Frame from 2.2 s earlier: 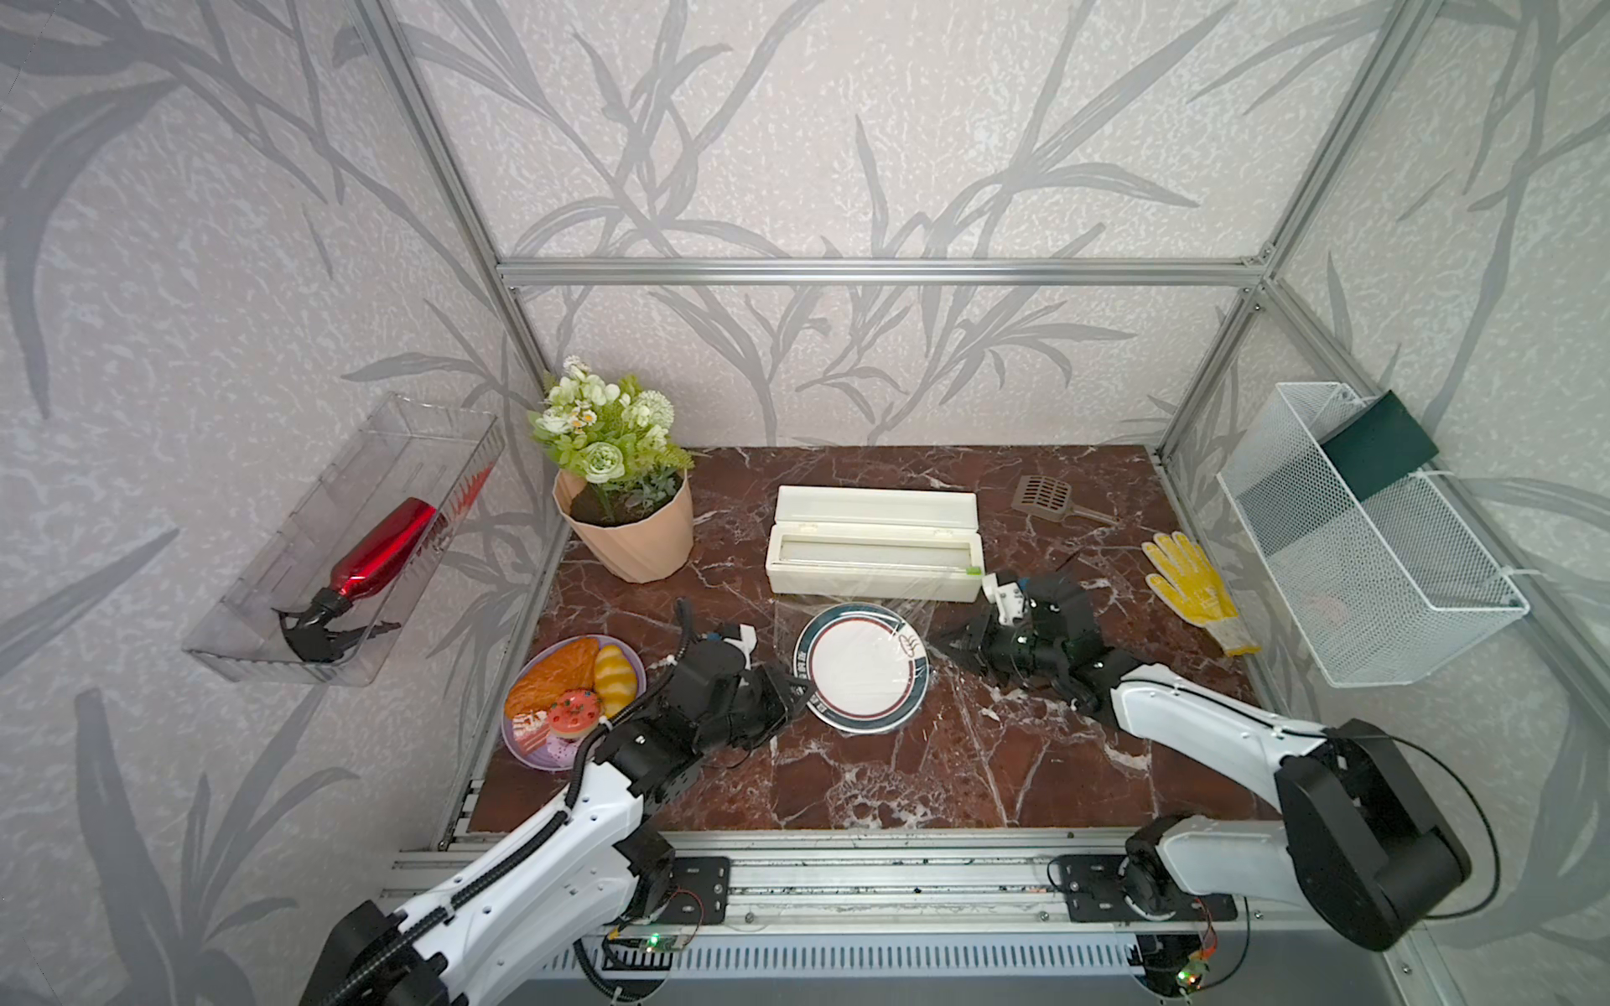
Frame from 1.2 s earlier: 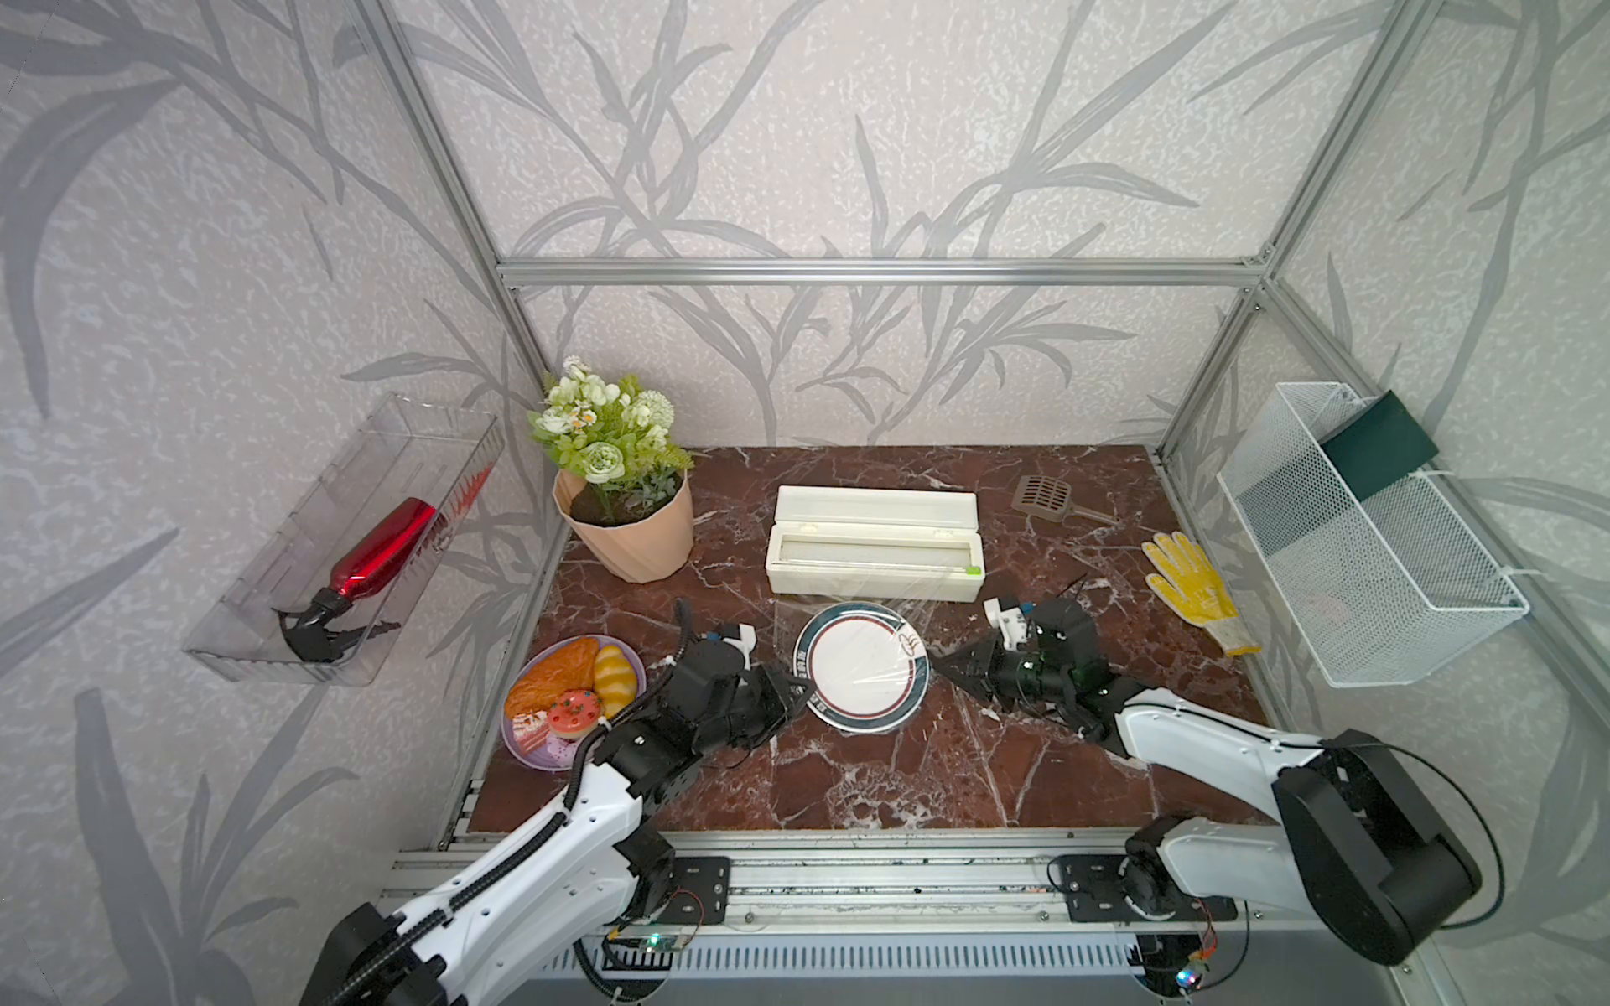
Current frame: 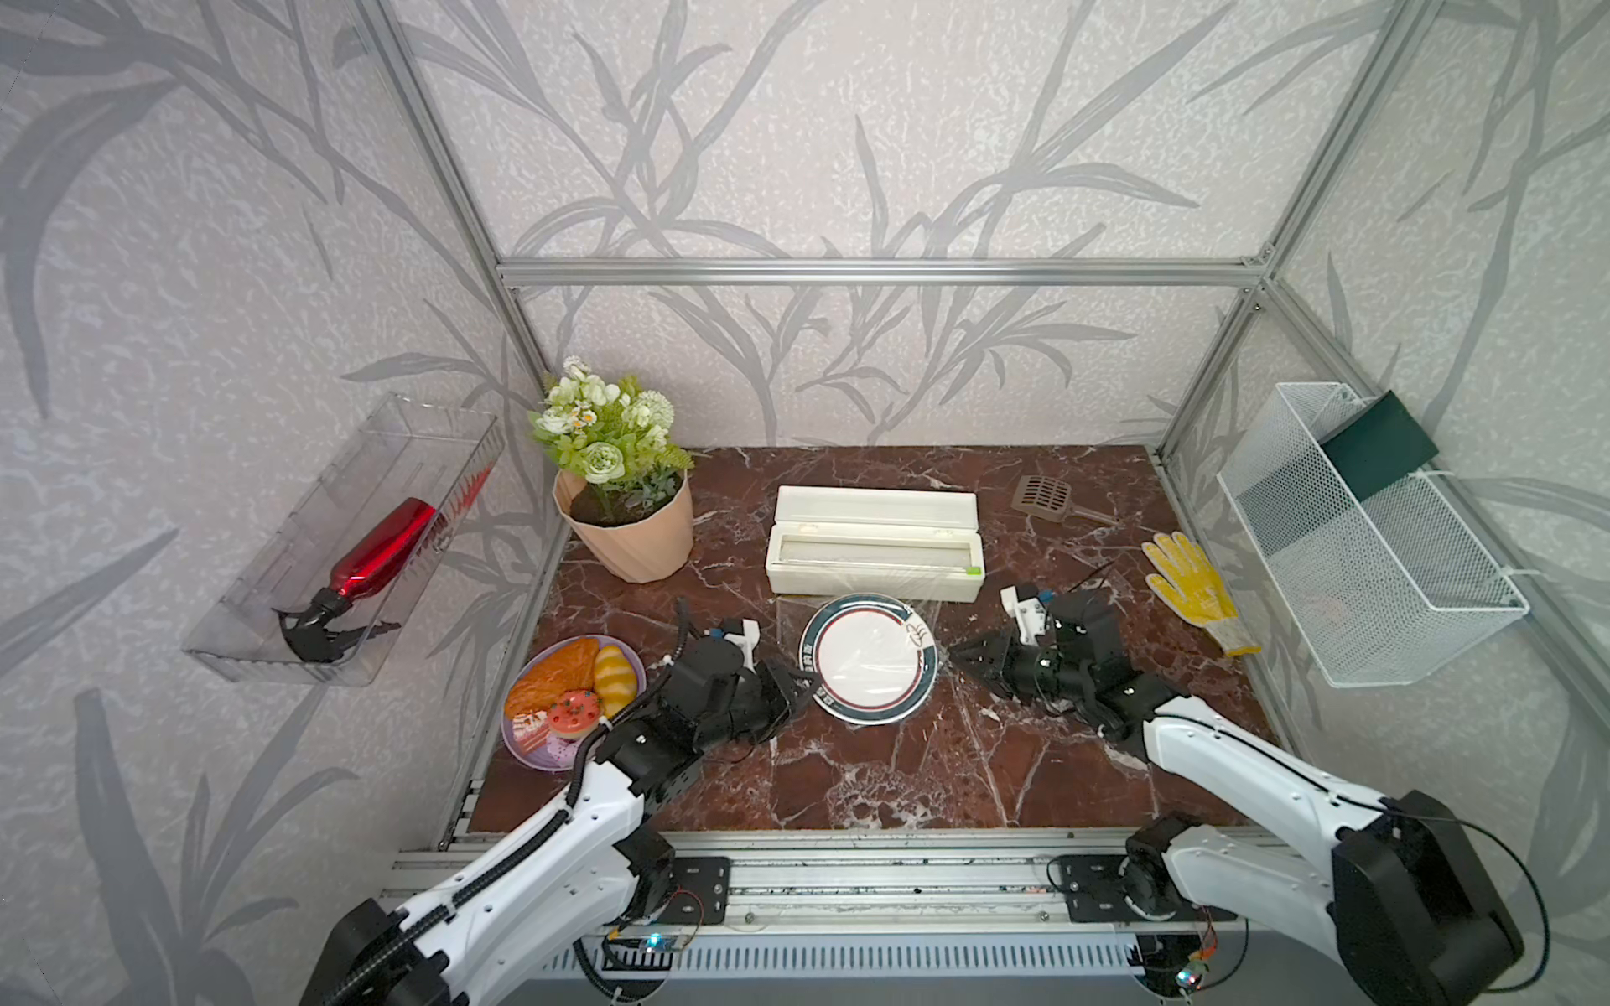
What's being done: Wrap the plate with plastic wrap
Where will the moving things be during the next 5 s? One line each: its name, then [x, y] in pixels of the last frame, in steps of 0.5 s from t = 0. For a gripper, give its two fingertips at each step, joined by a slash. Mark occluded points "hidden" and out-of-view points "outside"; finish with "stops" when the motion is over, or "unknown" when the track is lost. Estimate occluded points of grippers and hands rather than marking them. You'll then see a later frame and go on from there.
robot's right gripper: [946, 652]/[954, 661] [955, 655]/[962, 662] [933, 657]/[943, 669] [934, 658]/[937, 662] [939, 661]/[939, 662] [945, 667]/[945, 668] [935, 666]/[940, 672] [931, 654]/[938, 662] [964, 659]/[976, 666] [966, 653]/[980, 659] [968, 567]/[992, 575]

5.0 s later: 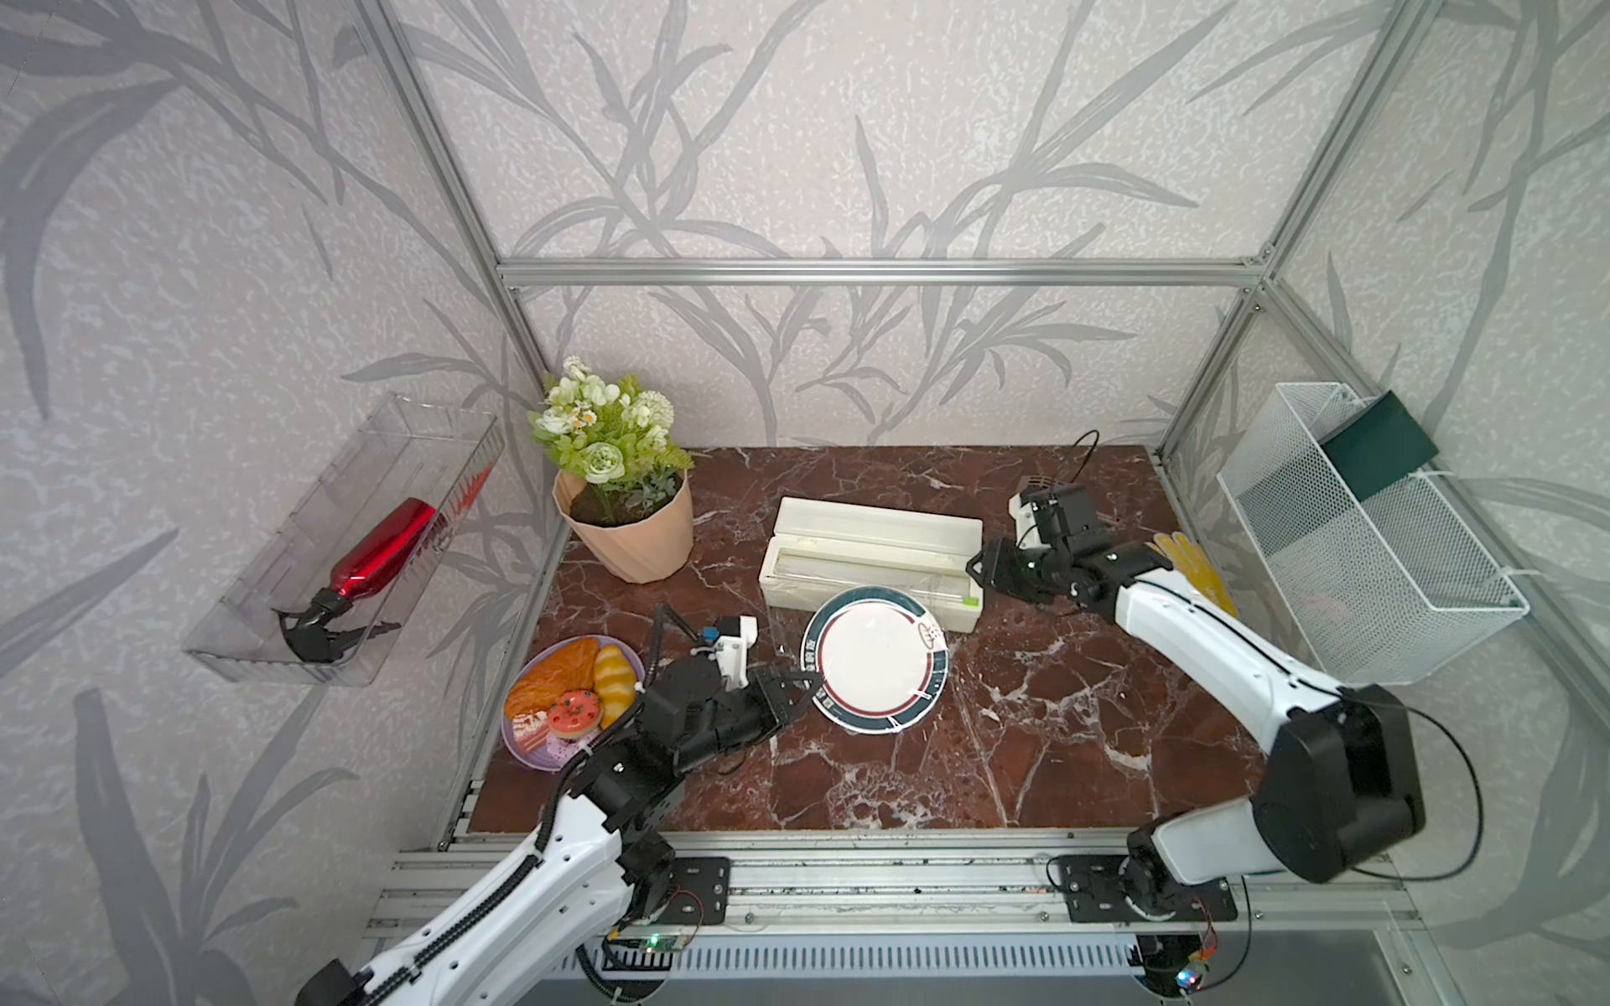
white plate with green rim: [873, 659] [873, 662] [873, 664] [873, 665] [873, 666] [871, 666] [864, 675] [852, 689] [845, 700] [847, 707] [850, 719]
clear plastic wrap sheet: [870, 649] [870, 652] [870, 654] [870, 654] [870, 654] [870, 654] [866, 658] [860, 665] [858, 671] stops
robot's left gripper: [820, 680]/[822, 679] [820, 682]/[822, 681] [818, 683]/[819, 682] [818, 683]/[819, 682] [818, 681]/[819, 681] [813, 682]/[815, 681] [808, 693]/[809, 693] [795, 707]/[796, 706] [793, 721]/[795, 720] [799, 717]/[801, 716] [797, 739]/[799, 738]

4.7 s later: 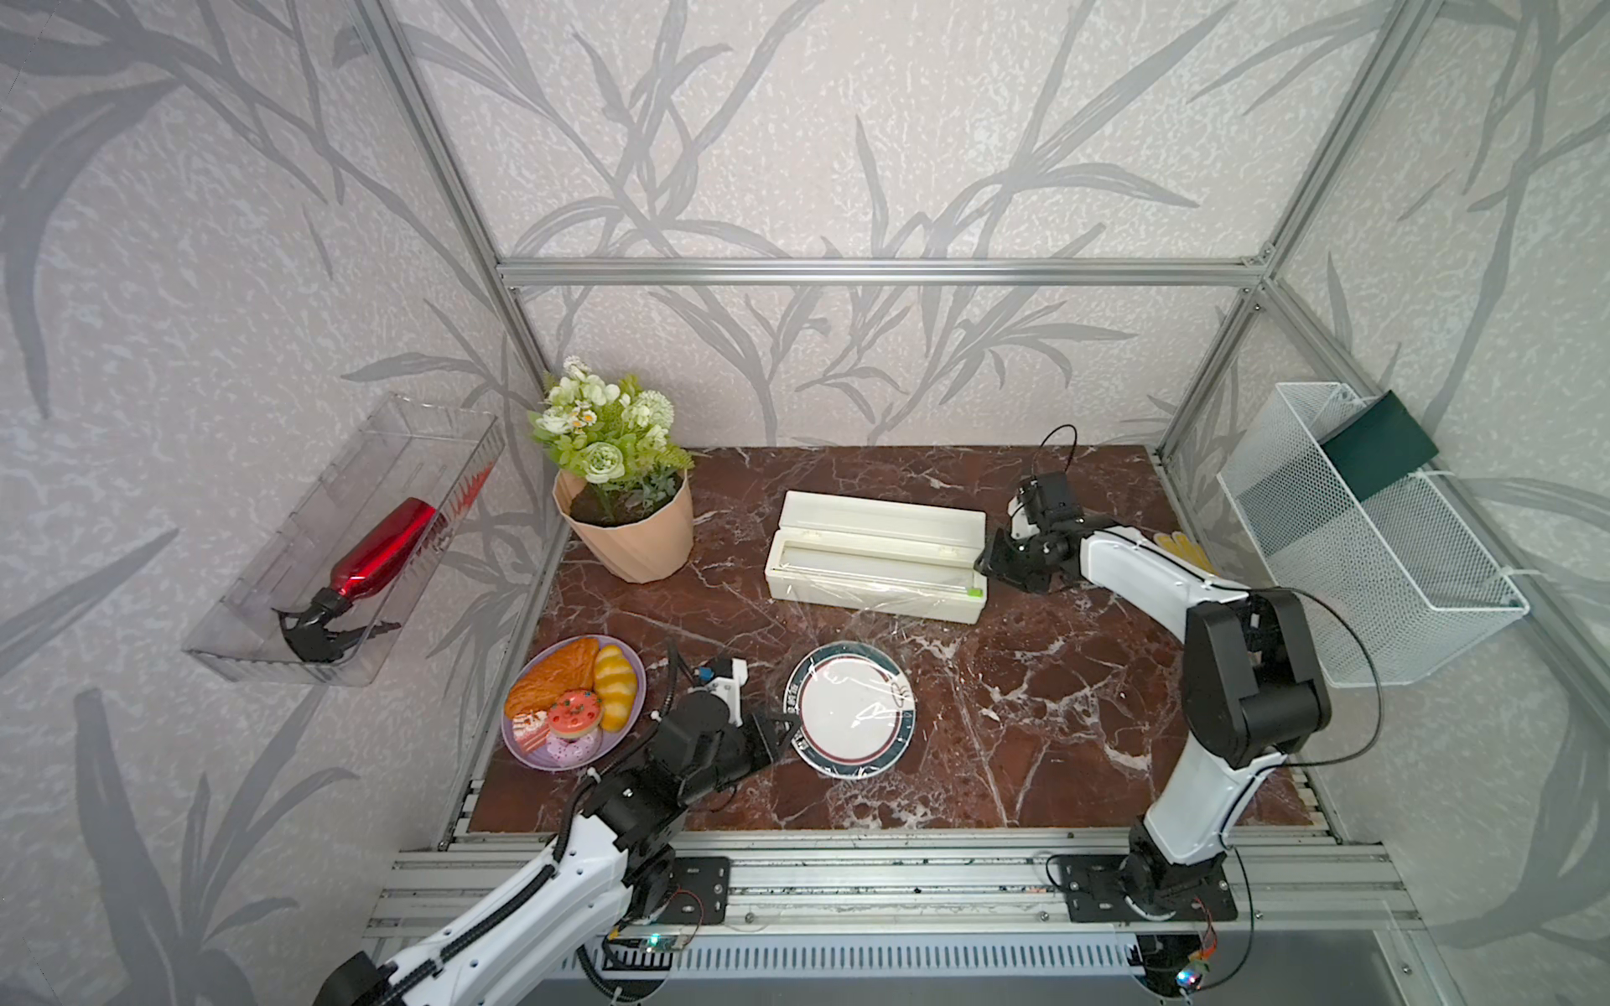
robot's left gripper: [797, 723]/[799, 722] [801, 736]/[803, 734] [786, 745]/[801, 737] [774, 712]/[804, 700] [761, 571]/[795, 561] [755, 554]/[783, 543] [768, 544]/[791, 532] stops

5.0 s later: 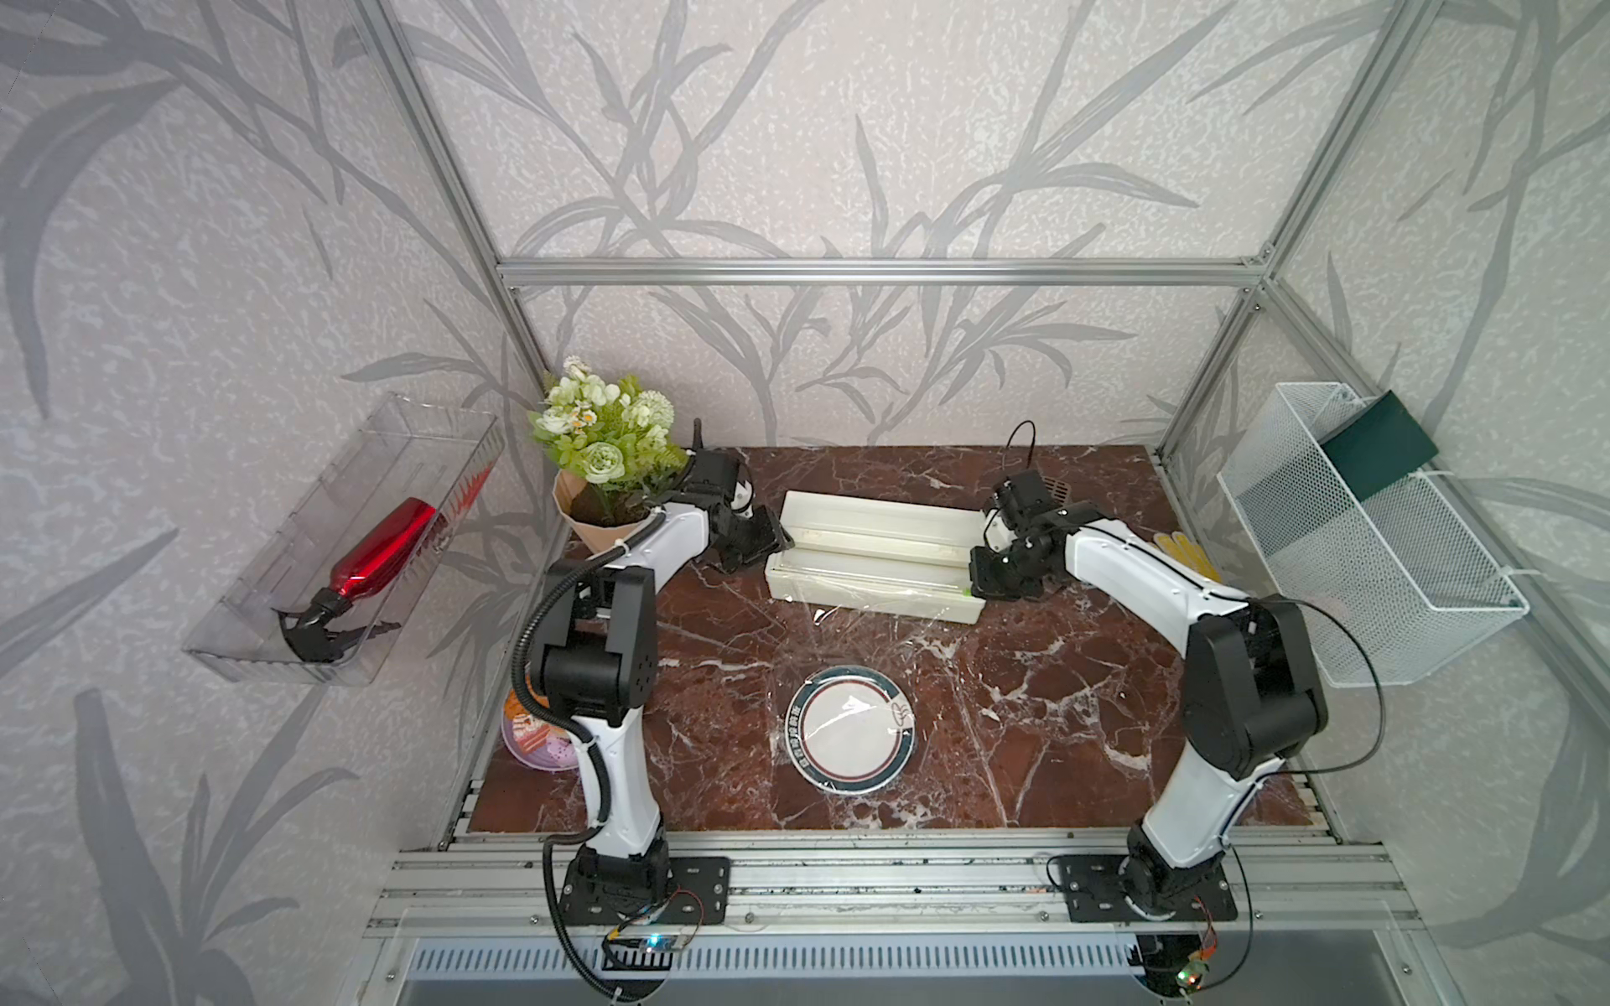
small green slide cutter: [969, 591] [966, 581] [965, 570] [958, 567] [944, 564] [921, 558] [888, 553] [860, 548] [831, 543] [810, 539] [796, 535]
robot's left gripper: [773, 555]/[794, 542] [776, 550]/[796, 537] [778, 539]/[798, 526] [779, 537]/[798, 523] [778, 534]/[798, 521] [779, 534]/[798, 520] [781, 530]/[799, 516] stops
robot's right gripper: [970, 592]/[975, 592] [969, 583]/[974, 584] [968, 570]/[973, 571] [968, 568]/[973, 569] [945, 562]/[949, 562] [924, 559]/[929, 559] [889, 552]/[894, 552] [860, 547]/[864, 547] [829, 542]/[833, 543] [804, 538]/[809, 539] [789, 535]/[794, 537]

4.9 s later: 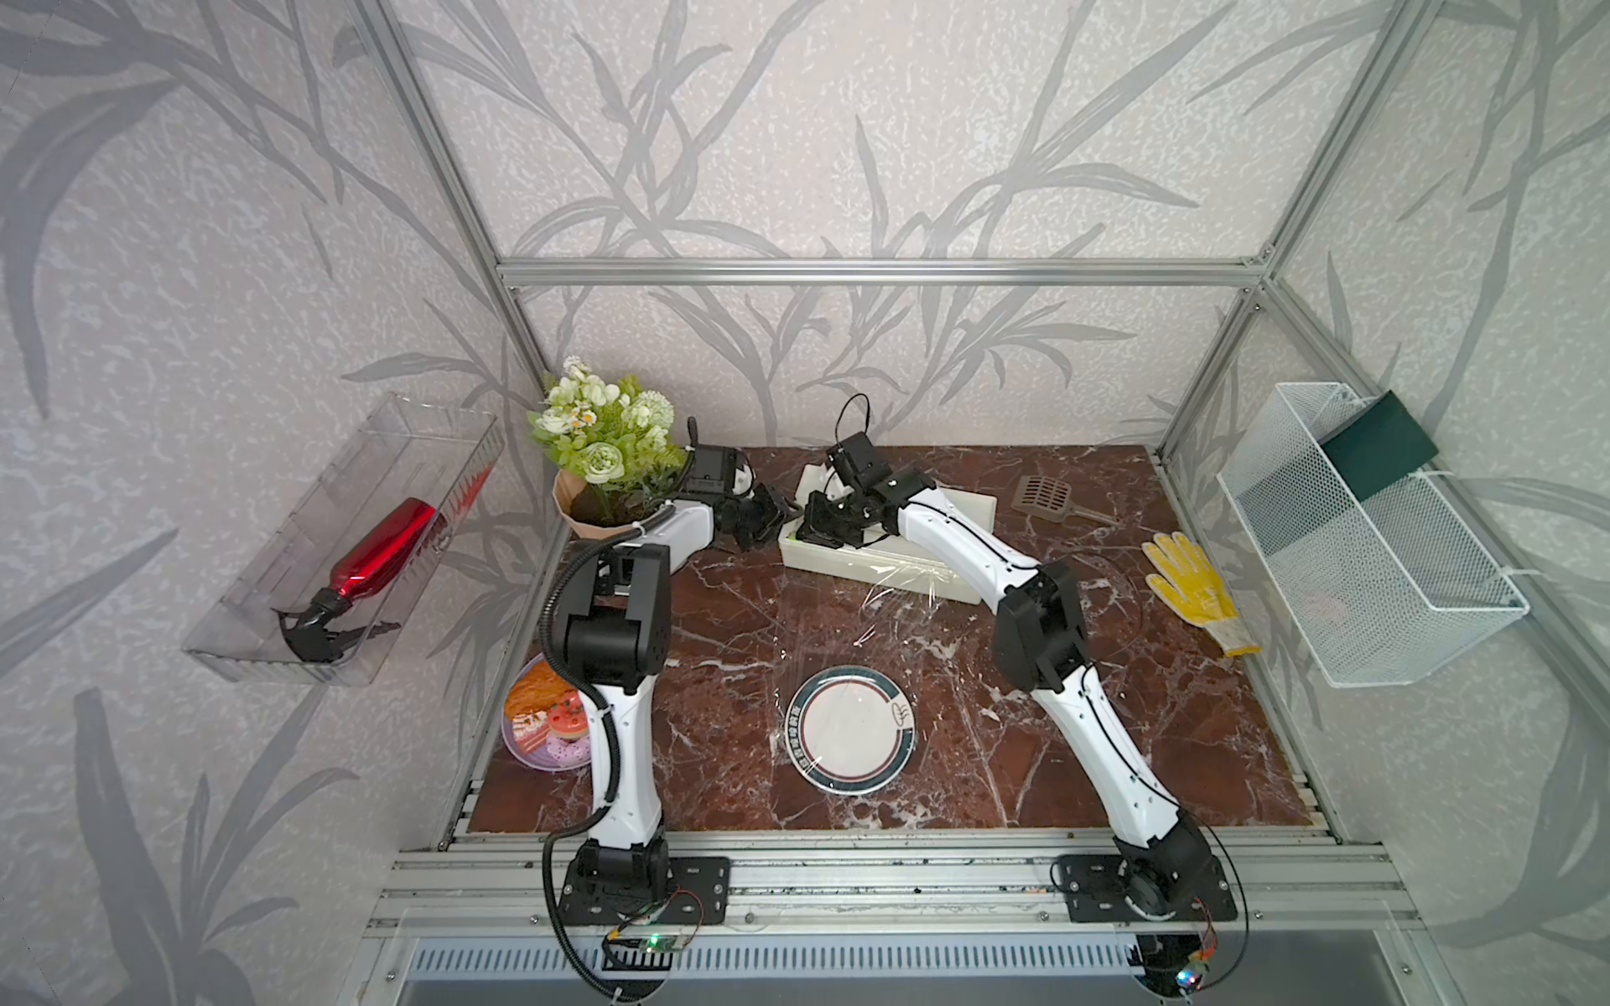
robot's left gripper: [790, 526]/[805, 510] [791, 525]/[806, 508] [787, 522]/[801, 504] [762, 495]/[781, 477] [795, 590]/[822, 582] [787, 687]/[816, 679] [784, 704]/[813, 695] [781, 716]/[809, 707] stops
robot's right gripper: [794, 536]/[799, 537] [786, 533]/[792, 535] [787, 521]/[795, 524] [834, 496]/[847, 499] [892, 611]/[906, 610] [900, 687]/[914, 683] [905, 709]/[920, 706] [910, 713]/[926, 709] [901, 706]/[918, 700] [897, 713]/[913, 707] [890, 718]/[902, 716]

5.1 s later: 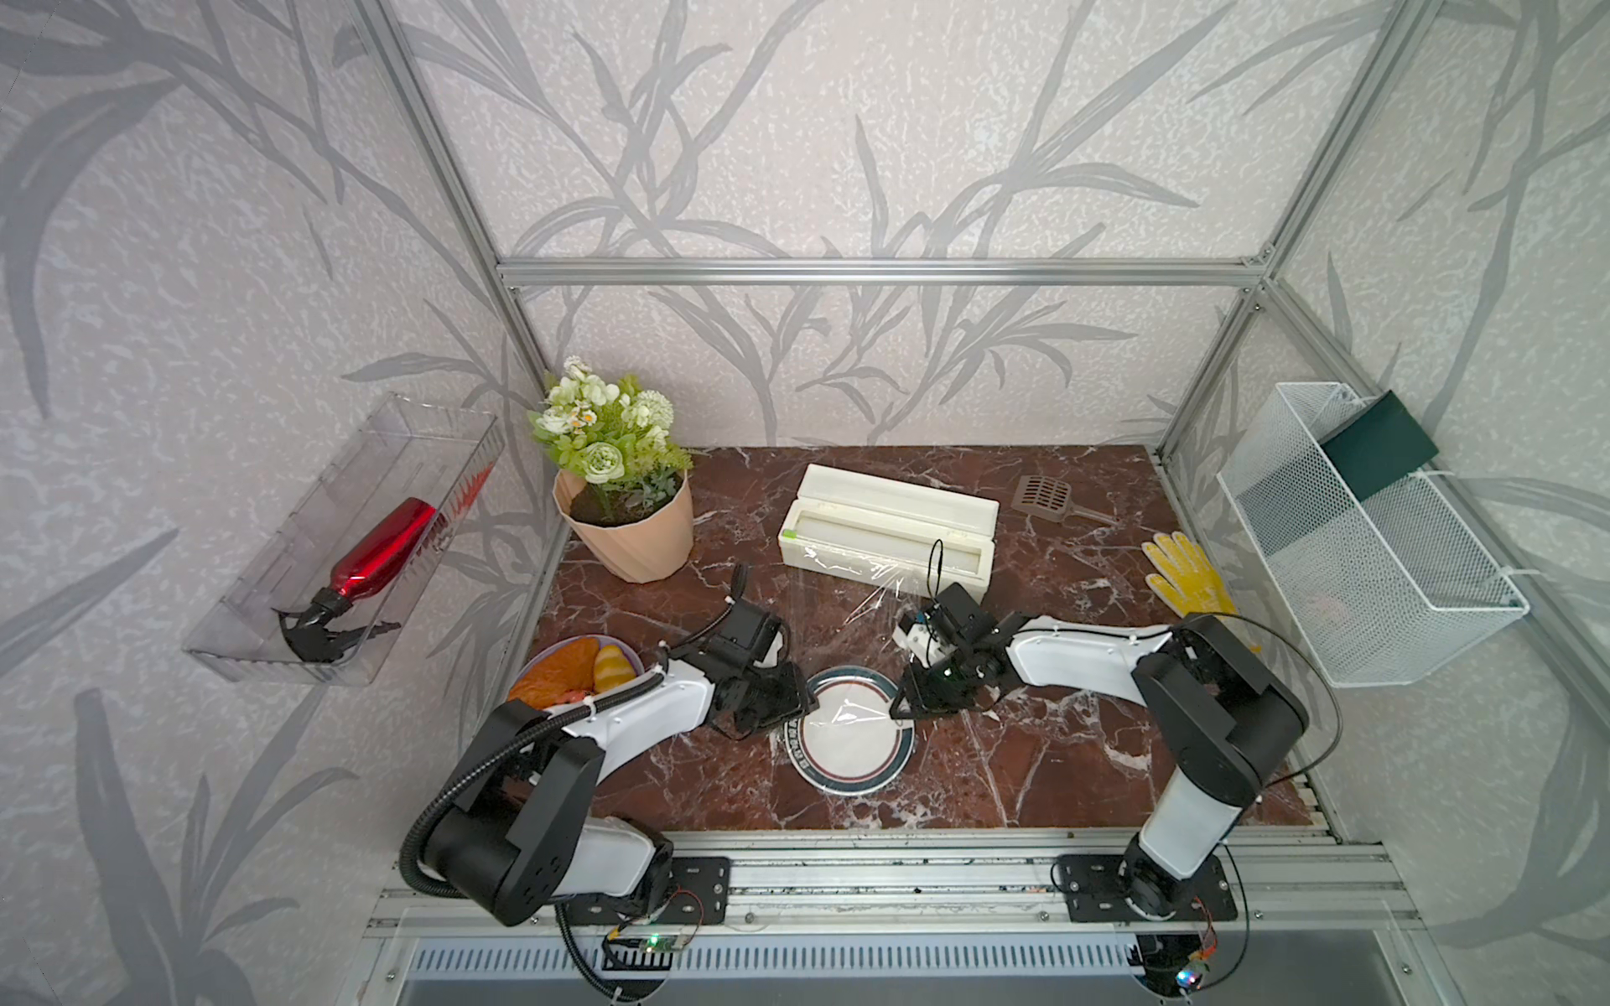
white plate with green rim: [848, 729] [845, 732] [849, 718] [867, 728] [881, 709] [875, 684] [877, 679] [883, 699] stops
robot's left gripper: [792, 717]/[818, 706] [790, 718]/[816, 706] [787, 688]/[815, 677] [803, 609]/[833, 603] [871, 658]/[892, 649] [854, 696]/[873, 684] [803, 728]/[826, 715] [788, 702]/[816, 690] [794, 690]/[824, 680] [810, 685]/[824, 681] [804, 695]/[806, 694]
robot's right gripper: [890, 716]/[901, 716] [888, 715]/[895, 716] [891, 697]/[894, 698] [914, 708]/[915, 708] [933, 677]/[933, 677] [923, 665]/[924, 665] [921, 671]/[922, 672] [927, 688]/[928, 689] stops

